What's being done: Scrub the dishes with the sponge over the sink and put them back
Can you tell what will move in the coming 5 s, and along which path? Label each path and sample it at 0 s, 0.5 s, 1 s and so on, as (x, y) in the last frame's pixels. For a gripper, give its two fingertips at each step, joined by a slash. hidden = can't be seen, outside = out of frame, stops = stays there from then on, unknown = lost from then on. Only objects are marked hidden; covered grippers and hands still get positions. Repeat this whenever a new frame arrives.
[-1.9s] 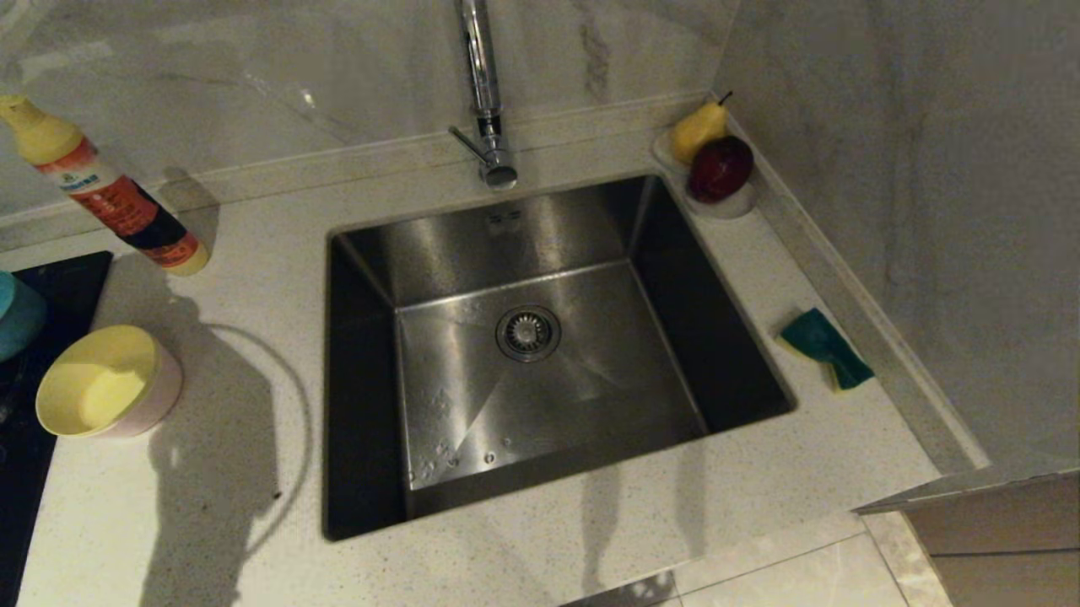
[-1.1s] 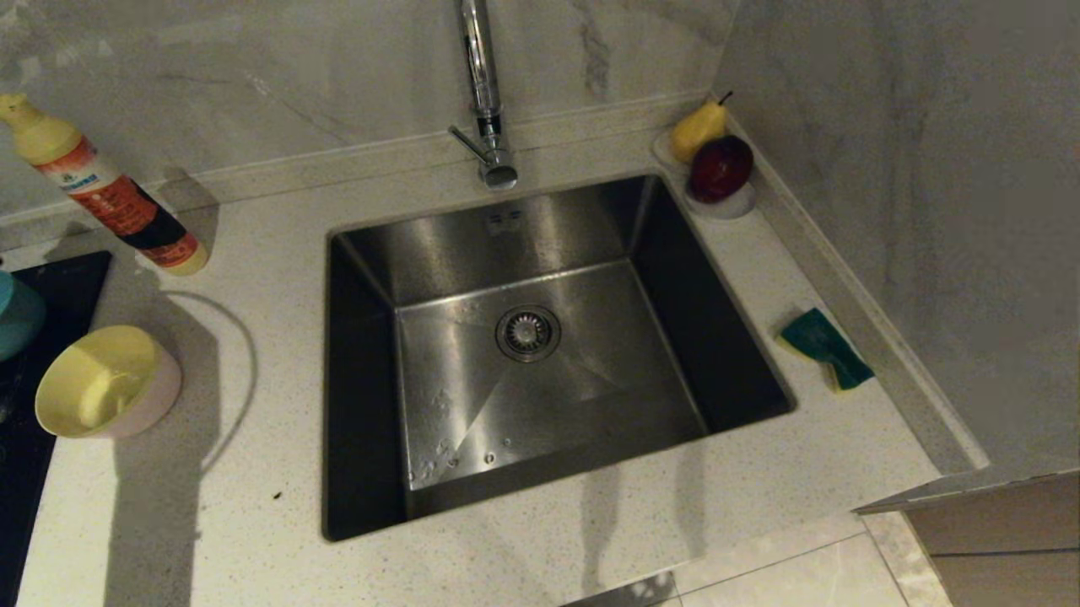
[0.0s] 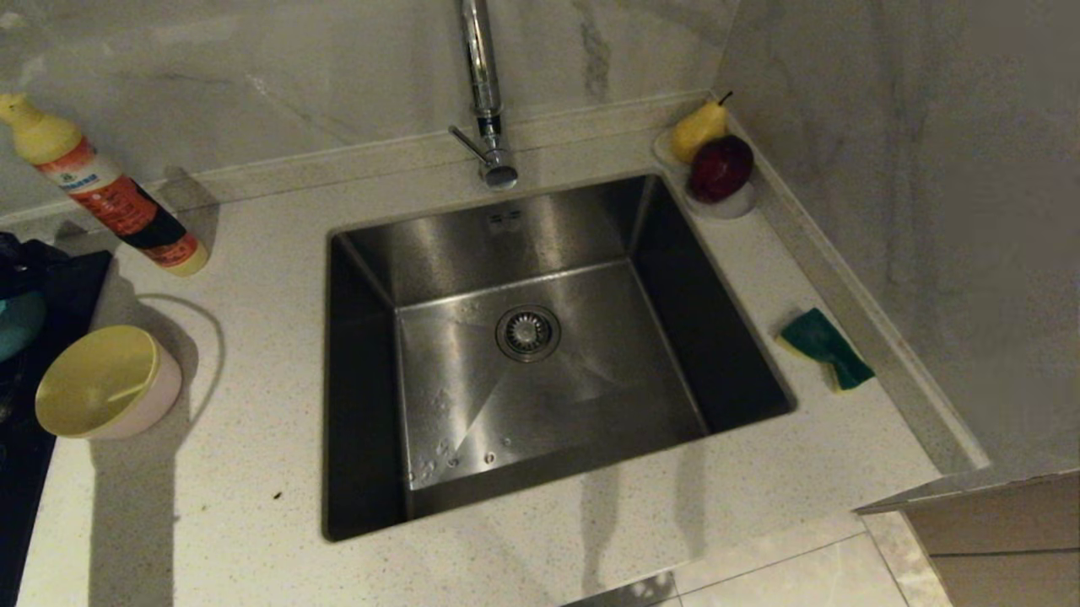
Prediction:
blue bowl: (2, 315) (2, 315) (3, 313) (4, 303) (1, 281) (1, 296) (3, 353) (30, 353) (63, 360) (70, 360) (72, 366)
robot's left gripper: outside/(63, 259) outside/(83, 262) (29, 294)/(66, 280) (38, 274)/(42, 273) (16, 235)/(20, 234) (8, 278)/(14, 276) (38, 330)/(44, 328) (88, 313)/(93, 311) (122, 323)/(127, 322) (129, 328)/(135, 327) (135, 338)/(140, 337)

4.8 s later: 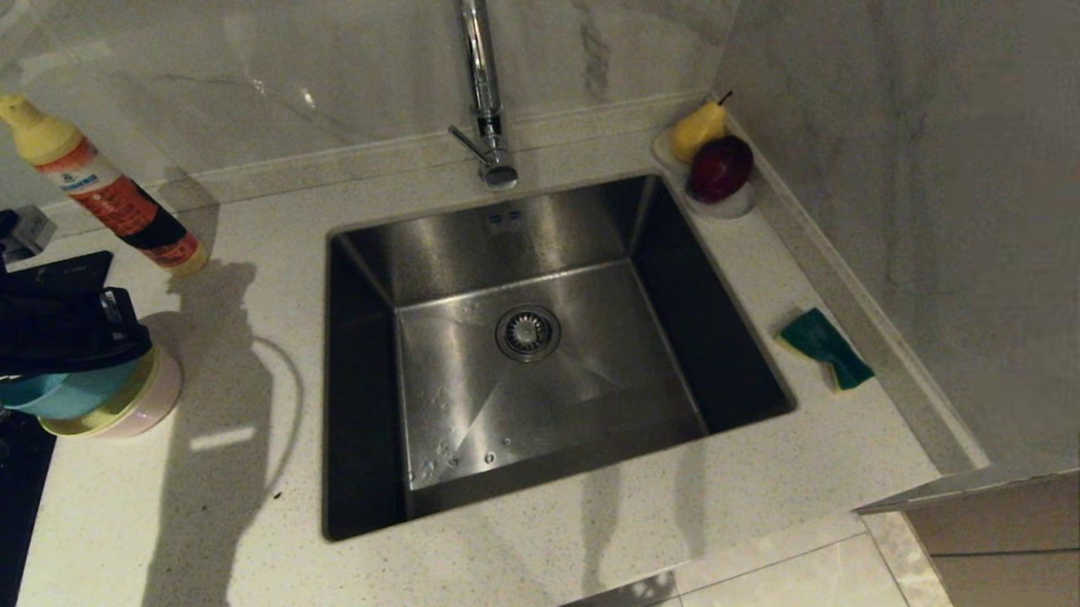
blue bowl: (73, 368) (71, 364) (84, 371) (89, 373) stops
robot's left gripper: (133, 336)/(138, 335) (137, 331)/(141, 330) (134, 335)/(147, 331) (98, 324)/(166, 305) (53, 249)/(124, 231) (159, 172)/(161, 172) (165, 184)/(167, 184) outside outside outside outside

